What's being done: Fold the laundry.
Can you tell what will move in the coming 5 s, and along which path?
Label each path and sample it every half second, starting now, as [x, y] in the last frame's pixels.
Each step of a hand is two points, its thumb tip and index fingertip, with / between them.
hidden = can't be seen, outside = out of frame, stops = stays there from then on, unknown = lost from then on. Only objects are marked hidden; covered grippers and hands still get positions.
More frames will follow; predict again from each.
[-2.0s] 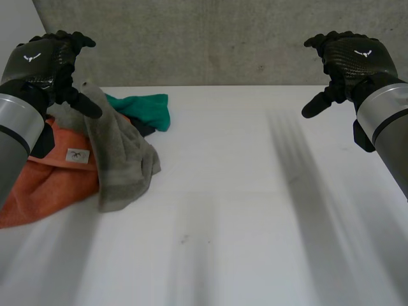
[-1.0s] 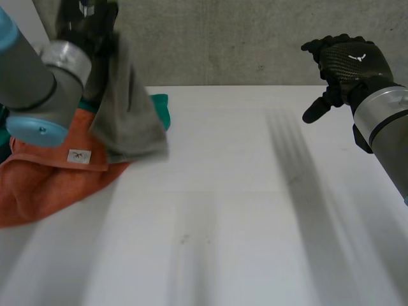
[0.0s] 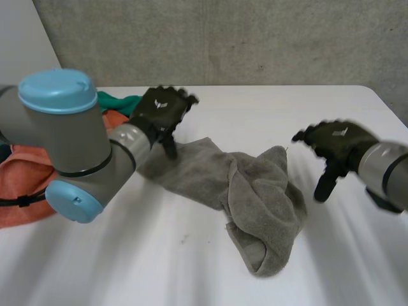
grey towel: [236, 194] [232, 194] [255, 175] [270, 140] [269, 104] [268, 67] [259, 107] [245, 200] [246, 195] [248, 178] [247, 173]
left robot hand: [172, 157]/[196, 101] [160, 165]/[179, 134] [150, 174]/[169, 152] [151, 156]/[170, 133] [158, 118]/[175, 93] [164, 81]/[180, 54] [168, 119]/[183, 88] [168, 208]/[183, 172] [156, 215]/[169, 188] [159, 192]/[171, 165] [155, 173]/[167, 149]
right robot hand: [319, 198]/[295, 138] [292, 220]/[276, 183] [303, 168]/[288, 142] [321, 111]/[305, 85] [326, 84]/[313, 58] [330, 57]/[321, 30] [319, 96]/[309, 71] [298, 180]/[286, 156] [299, 175]/[285, 145] [301, 161]/[282, 114] [300, 199]/[292, 162]

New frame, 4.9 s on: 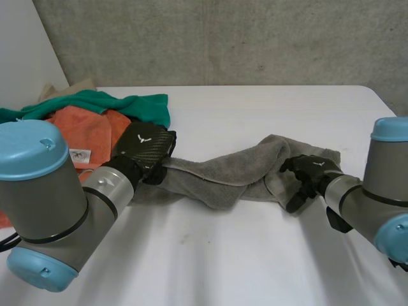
grey towel: [245, 175] [253, 166] [260, 158] [261, 169] [261, 185] [258, 190] [261, 179] [261, 179] [290, 182] [245, 182] [246, 188]
left robot hand: [158, 180]/[170, 156] [144, 142]/[157, 119] [130, 105]/[143, 81] [129, 141]/[148, 114] [131, 196]/[157, 166] [153, 182]/[176, 155] [175, 152]/[198, 117] [163, 154]/[187, 103] [161, 163]/[187, 110] [146, 170]/[170, 110] [151, 173]/[176, 113]
right robot hand: [290, 208]/[282, 169] [340, 164]/[331, 133] [390, 119]/[380, 97] [403, 143]/[392, 120] [406, 185]/[394, 159] [400, 189]/[378, 166] [379, 168]/[364, 124] [388, 207]/[368, 164] outside [235, 193]/[209, 161] [272, 189]/[245, 142]

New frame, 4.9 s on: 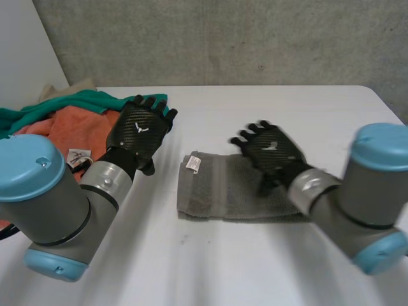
grey towel: [244, 187] [258, 190] [249, 192] [240, 194] [239, 194] [239, 195] [248, 186] [332, 145] [374, 132] stops
left robot hand: [149, 172]/[173, 113] [159, 174]/[185, 114] [211, 163]/[236, 100] [213, 197]/[230, 141] [206, 187]/[228, 129] [230, 172]/[267, 107] [255, 183]/[305, 115] [255, 177]/[307, 105] [249, 159]/[296, 83] [115, 133]/[129, 73] [89, 141]/[103, 115]
right robot hand: [263, 193]/[233, 141] [309, 175]/[293, 148] [292, 175]/[278, 123] [269, 202]/[254, 147] [280, 207]/[268, 154] [279, 206]/[269, 162] [269, 198]/[261, 170] [351, 151]/[353, 124] [396, 122]/[404, 80] [326, 162]/[296, 113] [323, 201]/[289, 151]

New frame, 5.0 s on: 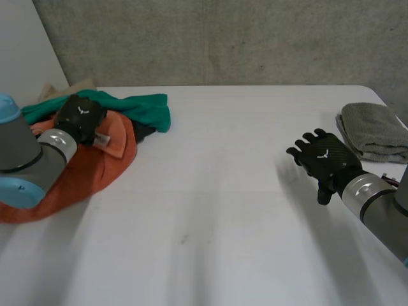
orange towel: [64, 164] [161, 171] [237, 177] [228, 178] [226, 181] [226, 180] [249, 171] [247, 147] [253, 133] [241, 119] [234, 139]
left robot hand: [89, 141]/[103, 115] [189, 148]/[211, 100] [251, 165]/[278, 102] [163, 219]/[181, 176] [142, 228]/[161, 189] [141, 233]/[158, 202] [132, 168]/[146, 139] [112, 117]/[123, 88] [112, 92]/[120, 69] [118, 132]/[127, 111] [123, 173]/[133, 152]
right robot hand: [323, 201]/[289, 151] [343, 176]/[322, 120] [356, 162]/[342, 102] [341, 193]/[316, 139] [339, 193]/[314, 139] [336, 199]/[310, 146] [334, 176]/[308, 133] [367, 126]/[347, 100] [393, 96]/[372, 71] [362, 116]/[344, 90] [351, 150]/[333, 122]

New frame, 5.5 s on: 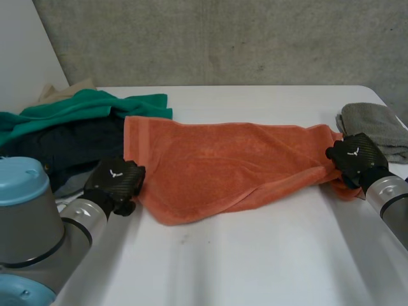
orange towel: [231, 167] [234, 164] [235, 164] [235, 164] [237, 164] [244, 164] [247, 148] [240, 109] [238, 88] [235, 152] [237, 150]
left robot hand: [127, 211]/[139, 188] [145, 193]/[155, 168] [149, 186]/[161, 163] [150, 180]/[163, 157] [143, 180]/[156, 158] [124, 183]/[136, 163] [89, 145]/[99, 124] [77, 63]/[82, 42] [99, 74]/[106, 55] [116, 166]/[124, 145] [115, 158]/[124, 137]
right robot hand: [348, 184]/[330, 155] [348, 186]/[328, 157] [347, 187]/[328, 158] [347, 189]/[327, 160] [352, 184]/[330, 149] [364, 168]/[340, 129] [372, 163]/[355, 145] [404, 51]/[391, 19] [376, 86]/[363, 57] [354, 180]/[340, 150] [358, 183]/[347, 161]

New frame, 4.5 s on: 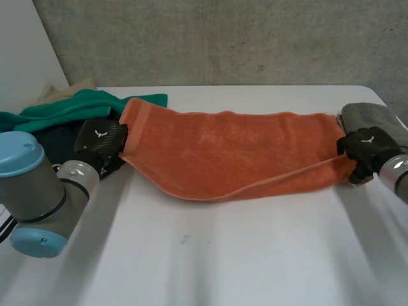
orange towel: [235, 152] [237, 150] [240, 151] [241, 163] [242, 187] [242, 191] [242, 189] [238, 192] [233, 194] [230, 197] [233, 198]
left robot hand: [116, 166]/[124, 145] [115, 158]/[124, 137] [112, 151]/[121, 132] [96, 174]/[109, 153] [87, 204]/[104, 179] [111, 174]/[123, 150] [117, 174]/[133, 124] [118, 179]/[131, 124] [119, 185]/[129, 123] [127, 187]/[138, 121] [166, 184]/[189, 124]
right robot hand: [354, 180]/[340, 150] [358, 183]/[347, 161] [361, 183]/[350, 163] [381, 189]/[373, 168] [398, 187]/[387, 163] [368, 161]/[349, 139] [374, 177]/[353, 131] [313, 191]/[288, 152] [253, 205]/[223, 173] [219, 215]/[186, 183] [280, 214]/[253, 162]

